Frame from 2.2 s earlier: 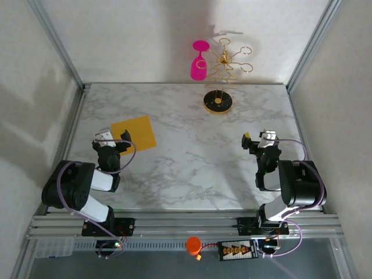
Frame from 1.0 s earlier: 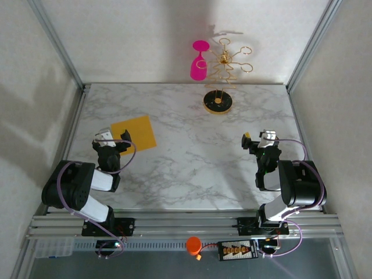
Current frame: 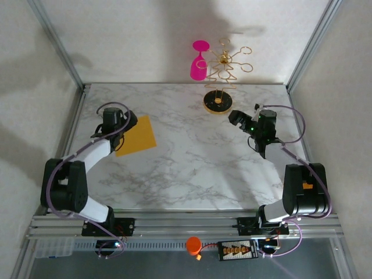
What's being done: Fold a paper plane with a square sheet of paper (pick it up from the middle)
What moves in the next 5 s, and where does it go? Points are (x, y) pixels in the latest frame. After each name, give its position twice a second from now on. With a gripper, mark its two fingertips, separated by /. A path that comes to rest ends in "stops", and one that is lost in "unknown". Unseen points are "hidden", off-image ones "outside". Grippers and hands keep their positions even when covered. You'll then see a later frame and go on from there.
orange paper sheet: (133, 135) (133, 135) (138, 137) (177, 155) (180, 158) (180, 158) (180, 158) (180, 158) (178, 156) (185, 147) (187, 146)
robot's left gripper: (114, 127)/(130, 116) (130, 131)/(144, 122) (143, 140)/(159, 133) (179, 159)/(194, 153) (170, 149)/(186, 143) (170, 153)/(189, 153) (171, 152)/(190, 154) (171, 153)/(189, 155) (173, 152)/(186, 154) (181, 144)/(185, 143) (185, 145)/(188, 143)
robot's right gripper: (232, 114)/(246, 121) (227, 115)/(240, 123) (226, 116)/(239, 125) (226, 115)/(239, 125) (207, 129)/(217, 136) (202, 136)/(213, 144) (215, 132)/(228, 144) (215, 131)/(228, 143) (215, 131)/(228, 143) (215, 126)/(227, 138) (208, 127)/(217, 135)

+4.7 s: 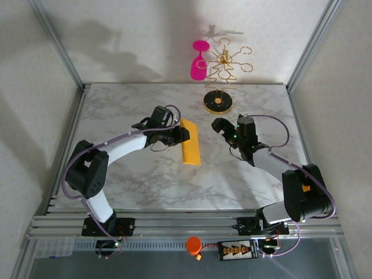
orange paper sheet: (189, 142) (186, 149) (183, 153) stops
robot's left gripper: (186, 139)/(190, 138) (181, 150)/(184, 148) (178, 151)/(180, 150) (178, 151)/(180, 150) (168, 154)/(177, 149) (172, 158)/(180, 154) (172, 158)/(177, 155) stops
robot's right gripper: (215, 124)/(226, 135) (202, 133)/(210, 138) (191, 144)/(192, 144) (187, 149)/(187, 149) (187, 149)/(187, 149) (187, 149)/(187, 149) (192, 134)/(197, 137) (198, 138)/(203, 142) (197, 139)/(203, 142) stops

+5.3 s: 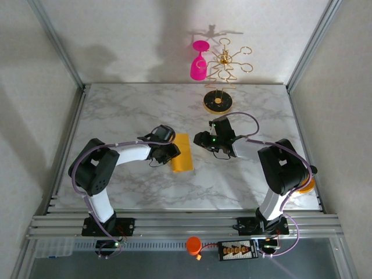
robot's left gripper: (171, 160)/(177, 156) (171, 160)/(177, 156) (171, 160)/(177, 156) (171, 160)/(177, 156) (171, 160)/(177, 156) (171, 160)/(177, 156) (171, 157)/(179, 153) (175, 142)/(180, 139) (182, 152)/(184, 151) (181, 153)/(182, 153) (173, 154)/(174, 153)
robot's right gripper: (195, 141)/(200, 144) (189, 143)/(195, 145) (185, 147)/(188, 148) (185, 150)/(187, 151) (185, 151)/(187, 152) (186, 152)/(188, 152) (187, 153)/(188, 153) stops

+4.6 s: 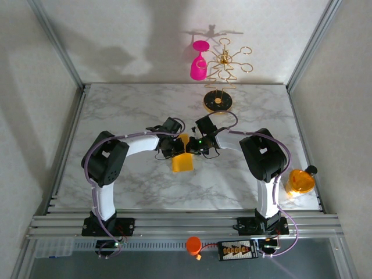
robot's left gripper: (180, 153)/(182, 153) (170, 154)/(171, 153) (172, 150)/(174, 149) (177, 161)/(178, 160) (172, 165)/(173, 164) (176, 153)/(177, 152) (169, 158)/(170, 157) (177, 158)/(178, 158) (175, 167)/(176, 166) (168, 169)/(169, 169) (173, 148)/(174, 148)

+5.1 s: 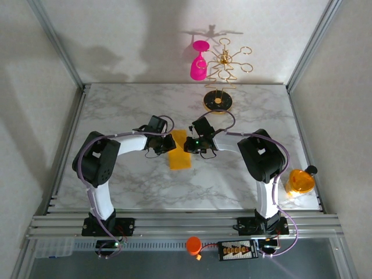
robot's left gripper: (173, 148)/(174, 147) (172, 146)/(173, 146) (171, 139)/(173, 138) (171, 142)/(172, 141) (162, 136)/(163, 135) (173, 136)/(174, 135) (164, 132)/(165, 132) (172, 132)/(173, 131) (169, 136)/(170, 136) stops
robot's right gripper: (187, 153)/(188, 153) (188, 153)/(188, 153) (187, 153)/(188, 153) (187, 153)/(188, 153) (187, 153)/(188, 153) (188, 153)/(188, 153) (188, 152)/(188, 152) (188, 152)/(188, 152) (187, 148)/(188, 148) (182, 143)/(183, 143) (171, 153)/(172, 153)

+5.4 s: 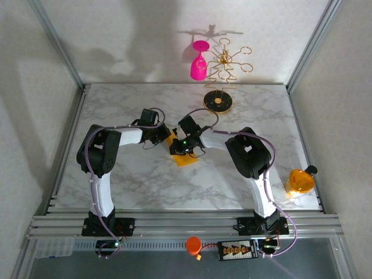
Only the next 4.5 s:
robot's left gripper: (169, 136)/(170, 135) (169, 136)/(169, 135) (169, 135)/(170, 134) (164, 131)/(168, 128) (164, 141)/(170, 135) (174, 142)/(179, 137) stops
robot's right gripper: (171, 154)/(171, 154) (175, 160)/(175, 160) (179, 167)/(180, 167) (182, 140)/(184, 140) (180, 135)/(182, 135) (187, 132)/(193, 134) (197, 143)/(206, 147) (195, 151)/(203, 155) (195, 157)/(201, 161) (192, 159)/(197, 162)

